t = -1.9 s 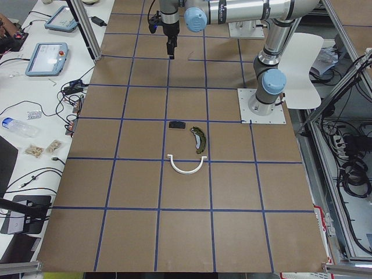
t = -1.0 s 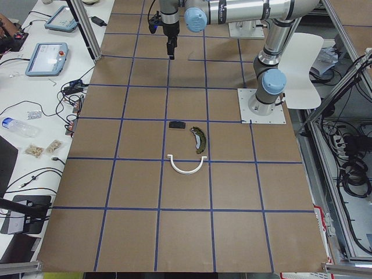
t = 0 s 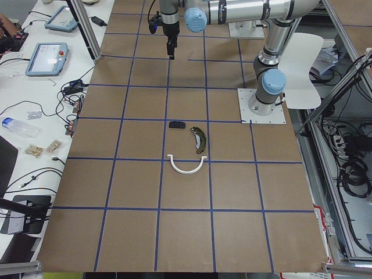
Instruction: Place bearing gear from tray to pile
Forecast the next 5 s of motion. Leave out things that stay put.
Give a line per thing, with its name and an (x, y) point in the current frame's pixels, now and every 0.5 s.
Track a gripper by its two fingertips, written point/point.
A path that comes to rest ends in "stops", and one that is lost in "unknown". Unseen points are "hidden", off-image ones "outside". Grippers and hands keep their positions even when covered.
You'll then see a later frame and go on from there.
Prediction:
robot's right gripper: outside outside outside outside outside outside (170, 3)/(170, 1) (173, 31)/(174, 29) (188, 55)/(189, 53) (192, 62)/(193, 60) (176, 49)/(179, 42)

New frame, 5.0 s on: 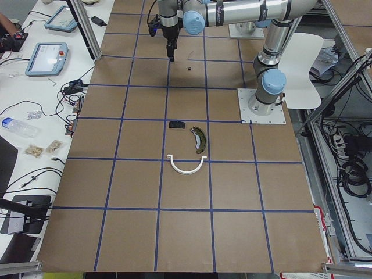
small black bearing gear: (189, 69) (189, 69) (189, 69) (189, 69) (189, 69) (189, 68) (185, 67) (175, 72) (172, 92) (173, 112) (175, 127)
robot's left gripper: (173, 62)/(175, 50) (180, 64)/(181, 53) (186, 65)/(187, 55) (189, 71)/(190, 61) (190, 72)/(191, 64) (190, 72)/(191, 66) (187, 69)/(188, 66) (175, 71)/(175, 69) (170, 91)/(170, 88) (178, 119)/(177, 115) (176, 129)/(176, 125)
robot's right gripper: (174, 46)/(177, 39) (170, 24)/(171, 17) (175, 4)/outside outside outside outside outside outside outside outside outside

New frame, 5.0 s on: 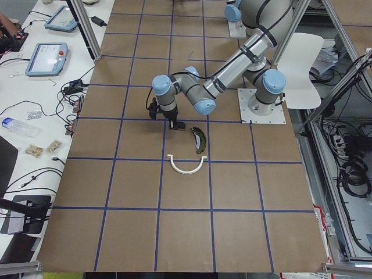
small black bearing gear: (175, 128) (176, 130) (176, 133) stops
small black bearing gear: hidden hidden hidden (167, 2) (166, 25) hidden hidden hidden (176, 69) stops
robot's left gripper: (176, 129)/(176, 126) (176, 134)/(176, 131) (177, 136)/(177, 132) (177, 138)/(177, 131) (175, 135)/(175, 121) (170, 117)/(170, 104) (169, 98)/(169, 86) (169, 86)/(171, 74) (168, 71)/(170, 59) (170, 66)/(172, 56) (173, 70)/(175, 60)
robot's right gripper: outside outside outside (168, 4)/(166, 3) (168, 28)/(166, 26) (178, 52)/(177, 50) (184, 64)/(183, 61) (173, 41)/(171, 34) (167, 0)/outside outside outside

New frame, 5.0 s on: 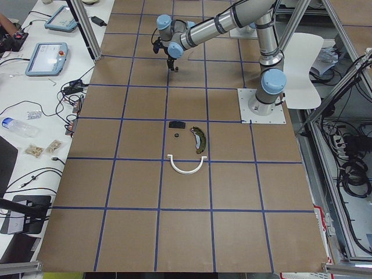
small black bearing gear: (176, 69) (176, 69) (176, 69) (172, 68) (169, 67) (167, 74) (169, 95) (170, 116) (172, 130) (174, 133) (175, 137)
robot's left gripper: (173, 70)/(175, 60) (174, 71)/(176, 63) (177, 71)/(178, 65) (177, 71)/(179, 66) (175, 68)/(175, 66) (164, 72)/(164, 70) (164, 99)/(164, 97) (173, 125)/(173, 123) (172, 132)/(172, 130) (175, 135)/(175, 133) (177, 138)/(177, 135)

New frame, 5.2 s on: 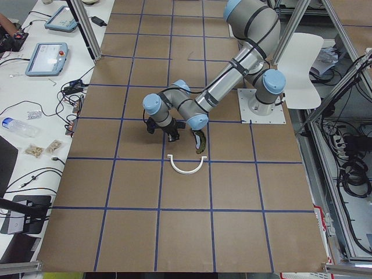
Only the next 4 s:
robot's left gripper: (178, 139)/(178, 136) (178, 138)/(178, 136) (177, 141)/(178, 133) (170, 135)/(171, 122) (163, 100)/(163, 85) (164, 74)/(167, 61) (170, 60)/(174, 49) (176, 53)/(181, 41) (178, 54)/(182, 42)

